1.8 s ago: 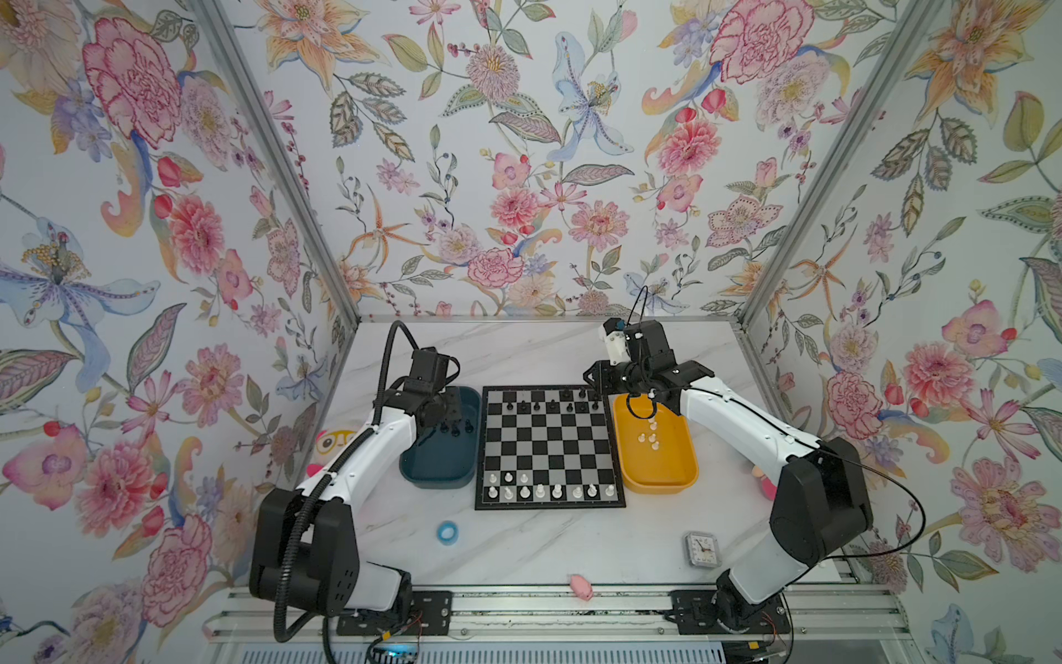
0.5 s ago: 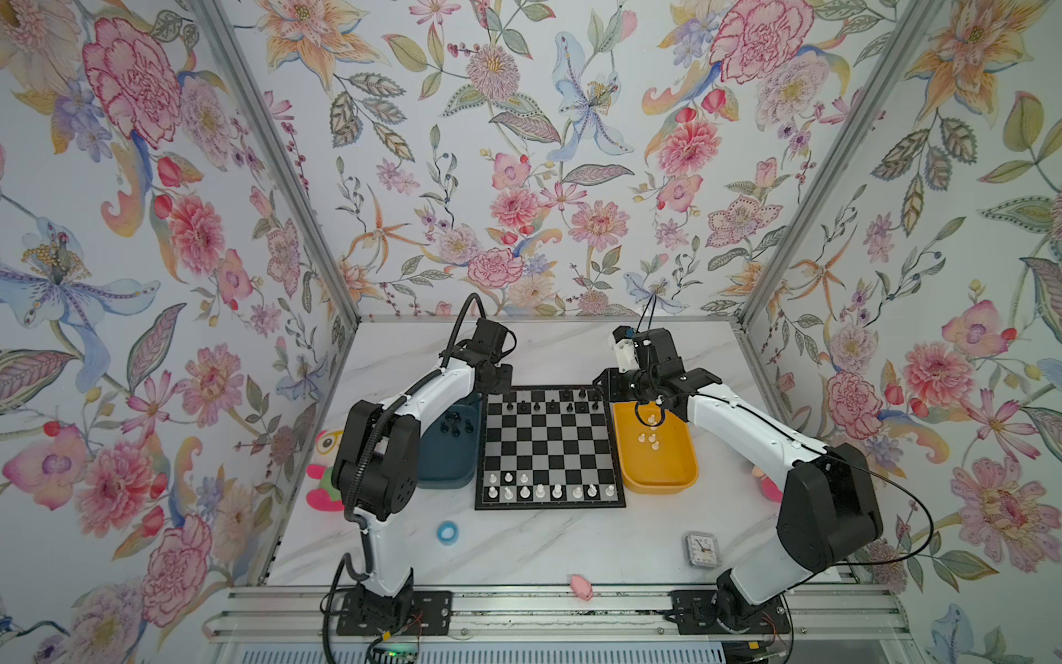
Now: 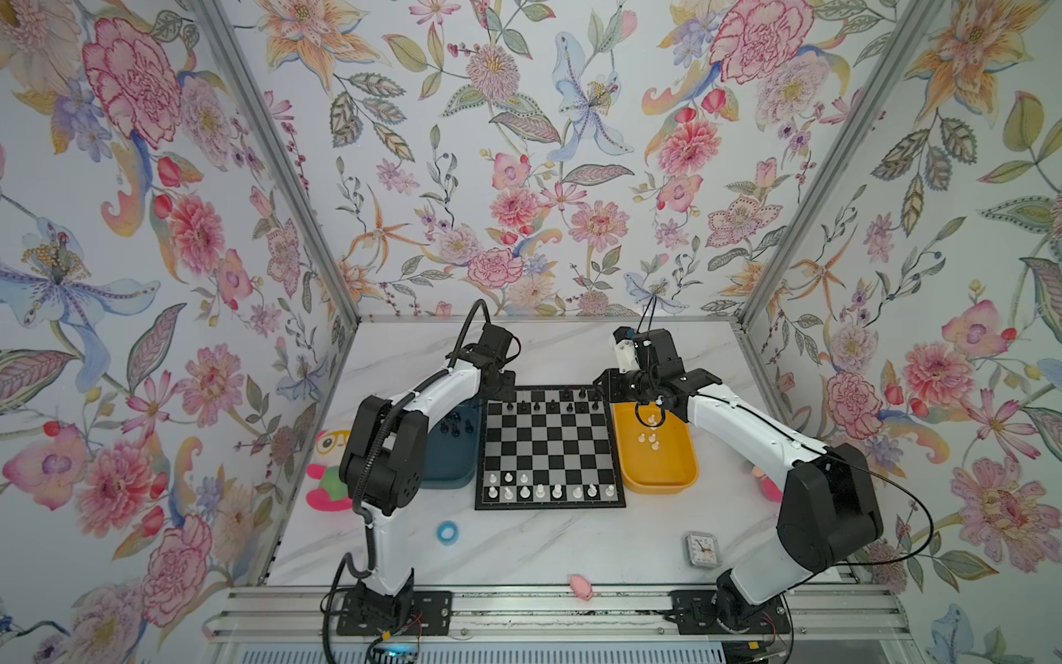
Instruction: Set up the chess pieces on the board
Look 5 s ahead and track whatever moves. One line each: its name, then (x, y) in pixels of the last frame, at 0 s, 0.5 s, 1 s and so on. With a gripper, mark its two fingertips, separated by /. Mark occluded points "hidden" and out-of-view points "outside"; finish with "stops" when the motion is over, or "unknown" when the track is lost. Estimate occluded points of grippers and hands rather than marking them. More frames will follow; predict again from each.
robot's left gripper: (498, 390)/(501, 391) (497, 396)/(500, 396) (496, 401)/(499, 401) (496, 402)/(499, 402) (492, 401)/(502, 402) (494, 383)/(504, 384) (484, 352)/(495, 353) (453, 376)/(465, 375) (439, 397)/(453, 396) (436, 419)/(448, 417) (443, 422)/(456, 420)

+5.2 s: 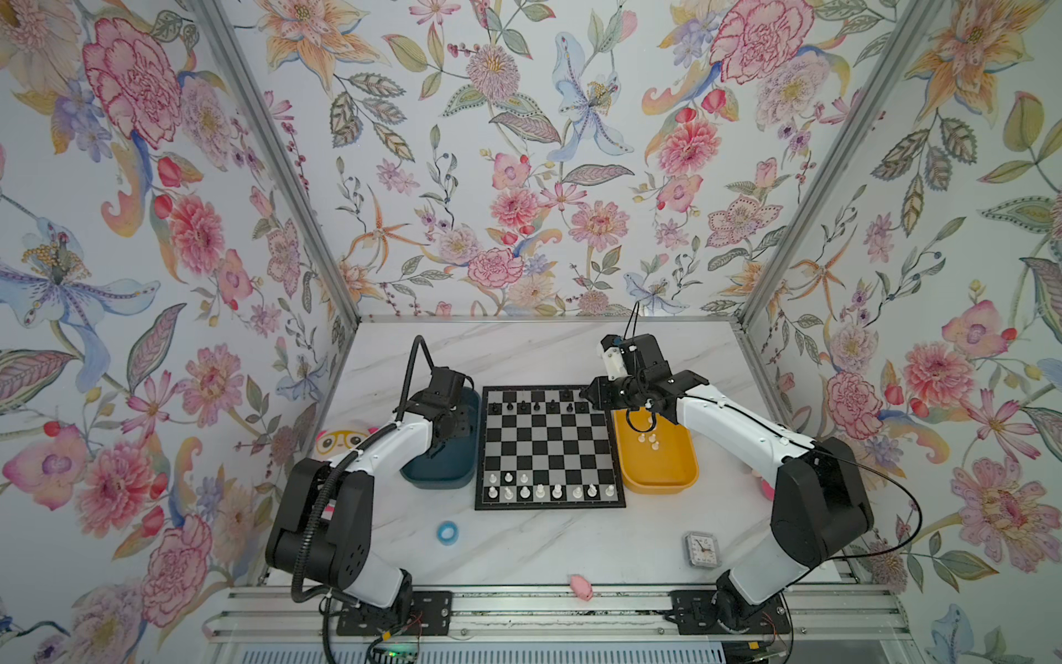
robot's left gripper: (444, 423)/(457, 422) (447, 426)/(459, 425) (447, 425)/(459, 424) (448, 424)/(458, 423) (450, 425)/(457, 425) (452, 423)/(457, 422) (450, 414)/(455, 414) (447, 393)/(452, 393) (482, 366)/(488, 366) (530, 359)/(535, 360) (549, 375)/(554, 377)

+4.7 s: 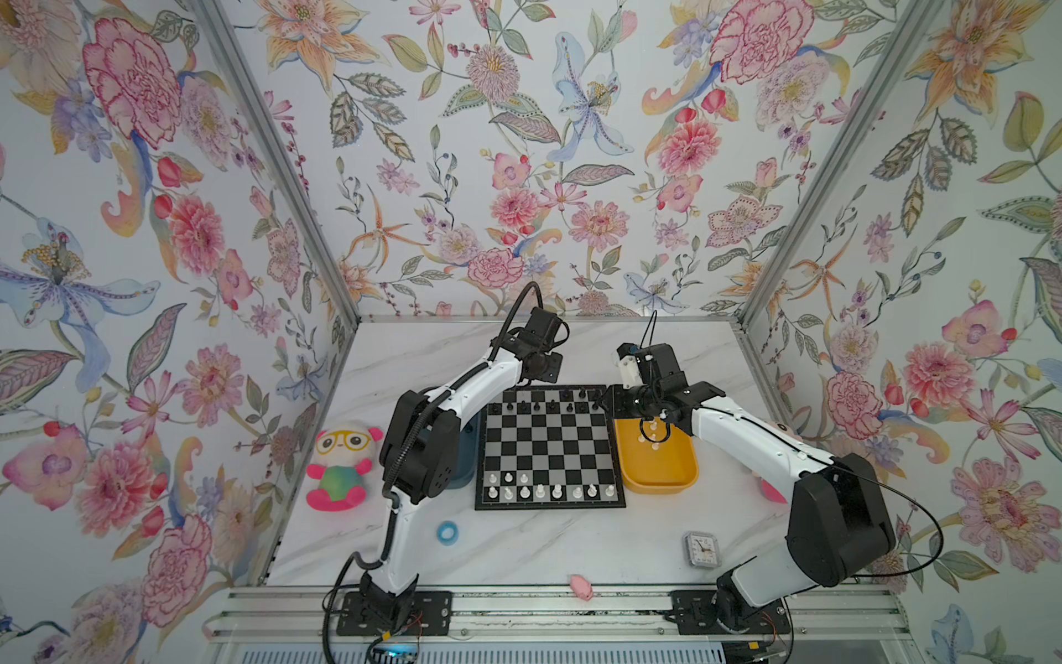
robot's left gripper: (543, 366)/(548, 368) (549, 378)/(554, 379) (551, 385)/(556, 386) (553, 387)/(557, 388) (553, 387)/(557, 389) (553, 387)/(557, 389) (552, 387)/(560, 390) (552, 388)/(562, 391) (552, 384)/(562, 387) (546, 353)/(557, 357) (487, 366)/(499, 368)

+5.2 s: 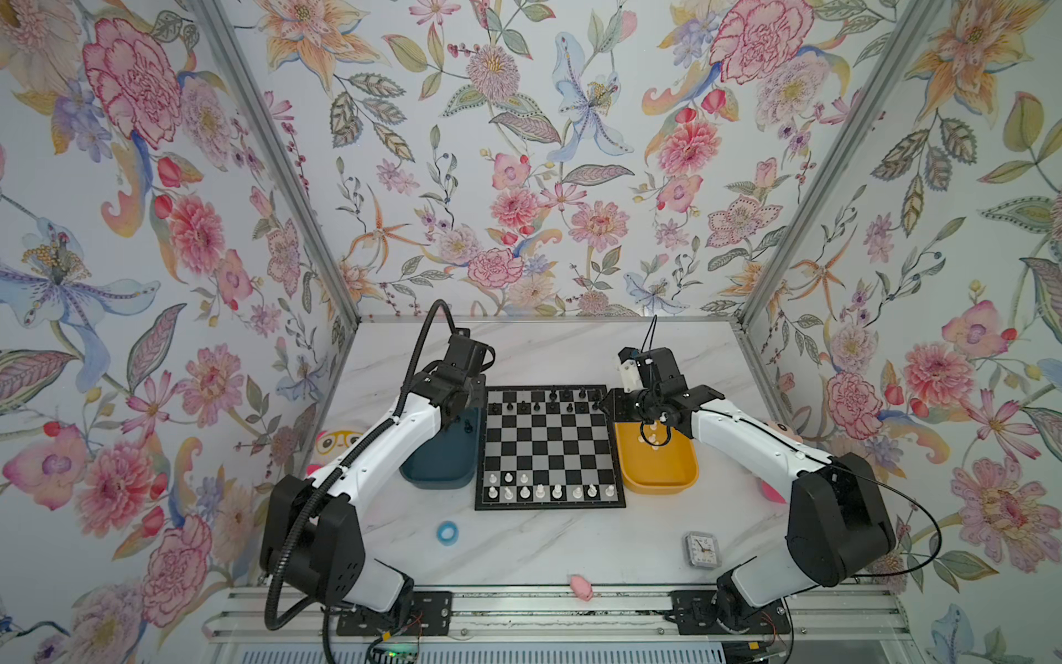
robot's left gripper: (456, 384)/(469, 385) (450, 410)/(462, 410) (457, 416)/(469, 415) (461, 419)/(473, 419) (461, 419)/(473, 418) (463, 422)/(473, 421) (466, 422)/(471, 421) (462, 415)/(467, 415) (462, 386)/(467, 386) (496, 376)/(501, 376) (528, 372)/(533, 372)

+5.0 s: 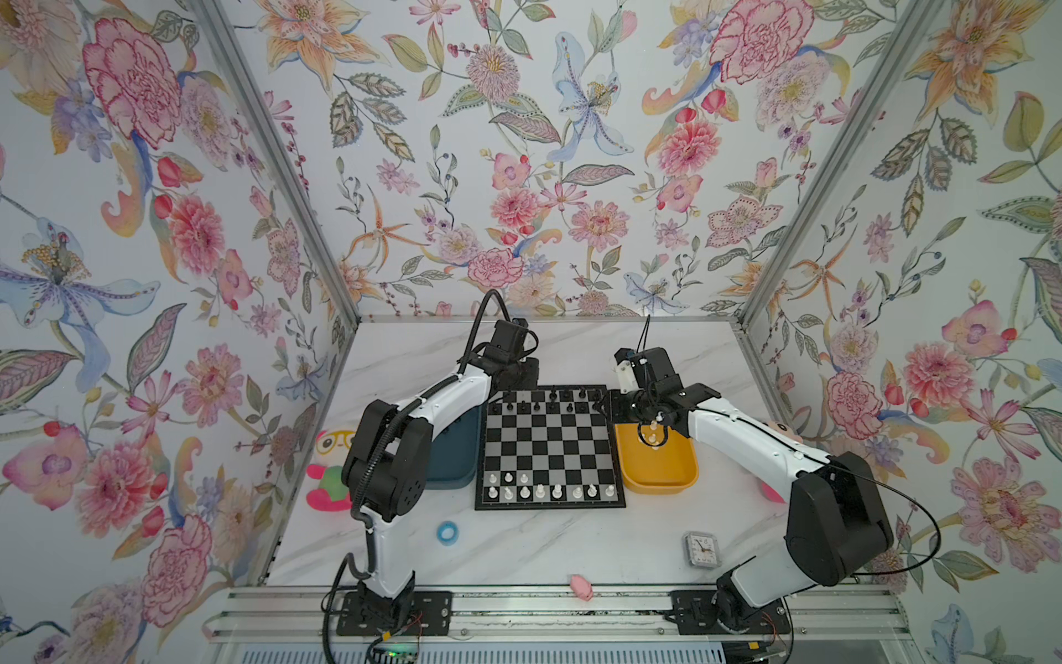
robot's left gripper: (528, 372)/(533, 372) (538, 381)/(542, 382) (538, 388)/(543, 389) (539, 388)/(544, 389) (538, 389)/(545, 390) (536, 391)/(546, 392) (534, 390)/(548, 392) (532, 374)/(548, 376) (500, 343)/(522, 346) (455, 347)/(491, 349) (443, 347)/(480, 347)
robot's right gripper: (598, 407)/(606, 407) (598, 407)/(607, 407) (599, 407)/(607, 407) (599, 407)/(607, 407) (599, 409)/(607, 409) (599, 409)/(607, 409) (599, 409)/(608, 409) (601, 409)/(610, 409) (627, 411)/(641, 411) (635, 423)/(650, 423) (635, 432)/(648, 431)

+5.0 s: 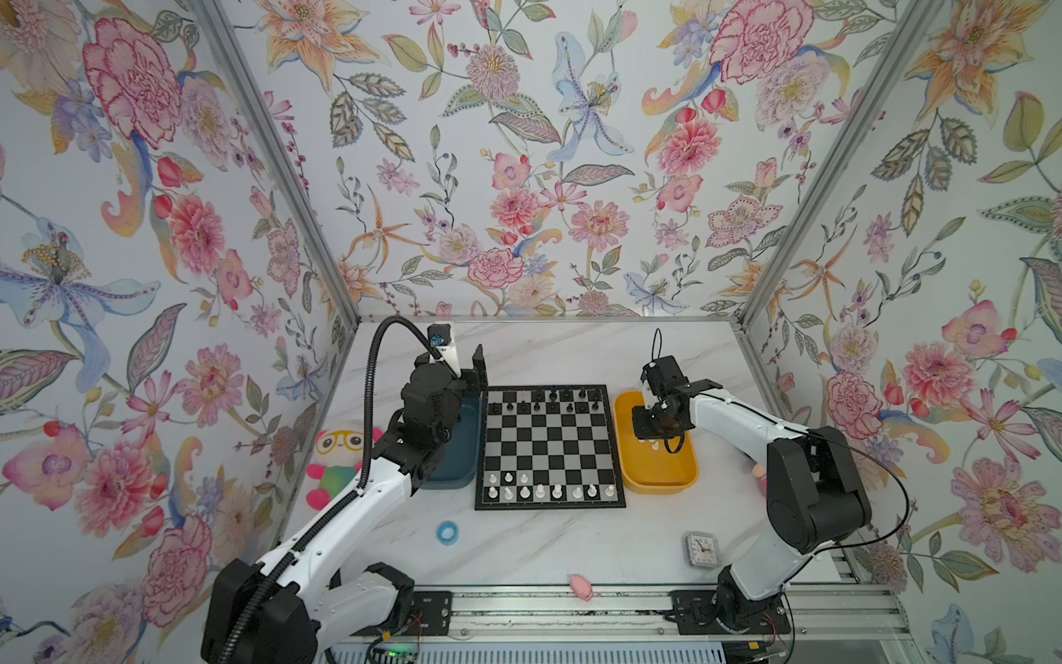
robot's left gripper: (443, 347)/(480, 347) (443, 346)/(480, 346) (443, 346)/(480, 346) (443, 347)/(480, 346) (443, 348)/(480, 347) (443, 348)/(480, 347) (438, 356)/(475, 356) (427, 365)/(465, 364) (420, 373)/(459, 371) stops
robot's right gripper: (635, 432)/(648, 431) (634, 432)/(646, 431) (635, 432)/(645, 431) (636, 435)/(645, 435) (638, 435)/(643, 435) (638, 434)/(641, 434) (624, 412)/(626, 411) (557, 450)/(559, 449) (541, 472)/(543, 471) stops

